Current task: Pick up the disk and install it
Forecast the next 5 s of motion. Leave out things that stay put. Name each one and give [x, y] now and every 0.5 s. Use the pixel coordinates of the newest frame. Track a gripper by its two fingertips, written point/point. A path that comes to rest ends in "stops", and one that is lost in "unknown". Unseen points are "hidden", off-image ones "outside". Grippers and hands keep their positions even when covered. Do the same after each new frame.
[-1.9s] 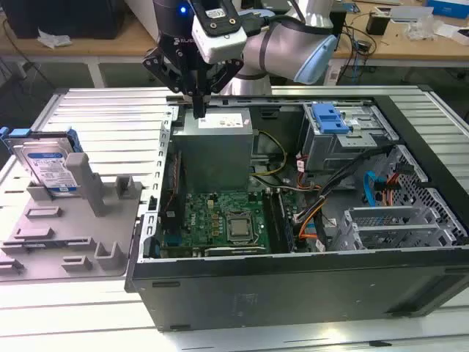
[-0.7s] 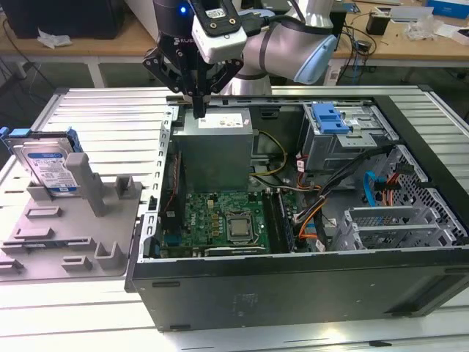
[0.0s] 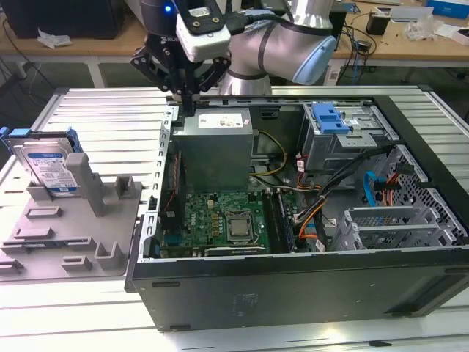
gripper: [191, 115]/[191, 115] [180, 113]/[179, 113] [165, 111]/[164, 111] [151, 110]/[150, 110] [138, 107]/[137, 107] [125, 105]/[124, 105] [111, 104]/[111, 104] [97, 102]/[97, 102] [81, 100]/[81, 100] [69, 99]/[68, 99] [54, 99]/[53, 99]

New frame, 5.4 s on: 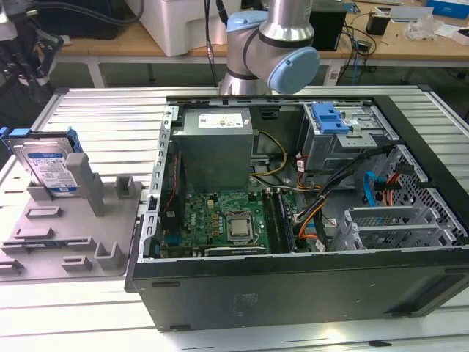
gripper: [38, 99]/[38, 99] [21, 99]/[20, 99] [9, 100]/[9, 100] [9, 100]/[9, 100] [9, 100]/[8, 100] [9, 100]/[8, 100] [9, 100]/[8, 100] [8, 100]/[8, 100] [7, 101]/[6, 101] stops

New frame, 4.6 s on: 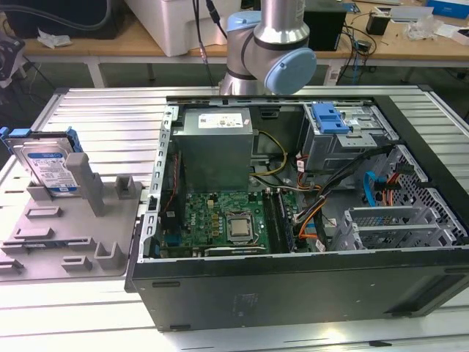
gripper: [4, 102]/[4, 102] [5, 102]/[4, 102] [4, 103]/[4, 103] [4, 104]/[3, 104] [3, 105]/[3, 105] [11, 105]/outside [17, 103]/outside [18, 102]/outside [18, 102]/outside [18, 102]/outside [18, 102]/outside

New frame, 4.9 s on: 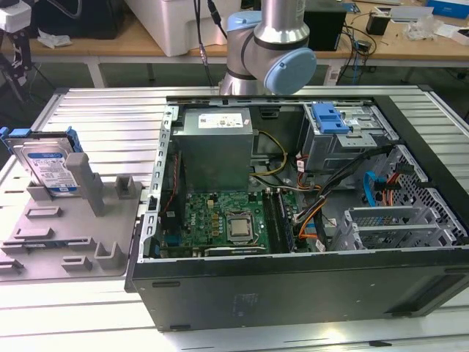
gripper: [18, 102]/outside [18, 103]/outside [18, 103]/outside [18, 104]/outside [17, 105]/outside [17, 106]/outside [16, 107]/[1, 123] [14, 109]/[0, 124] [13, 113]/outside stops

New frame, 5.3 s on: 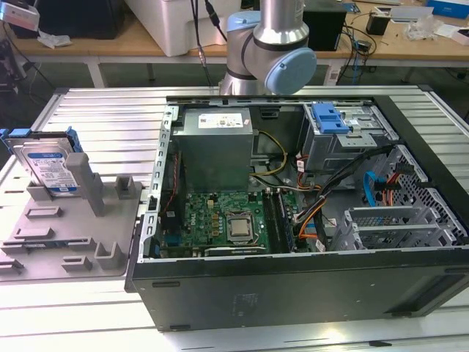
gripper: [14, 114]/[1, 130] [16, 116]/[3, 132] [18, 115]/[5, 131] [20, 119]/[7, 135] [20, 121]/[8, 137] [21, 123]/[8, 139] [21, 124]/[9, 140] [21, 126]/[9, 141] [21, 127]/[10, 143] [22, 129]/[11, 145] [22, 131]/[12, 146]

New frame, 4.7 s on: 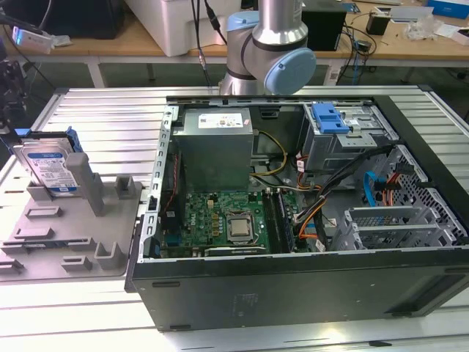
gripper: [22, 130]/[12, 145] [23, 131]/[13, 147] [24, 133]/[14, 149] [25, 134]/[16, 150] [26, 136]/[17, 151] [27, 137]/[18, 152] stops

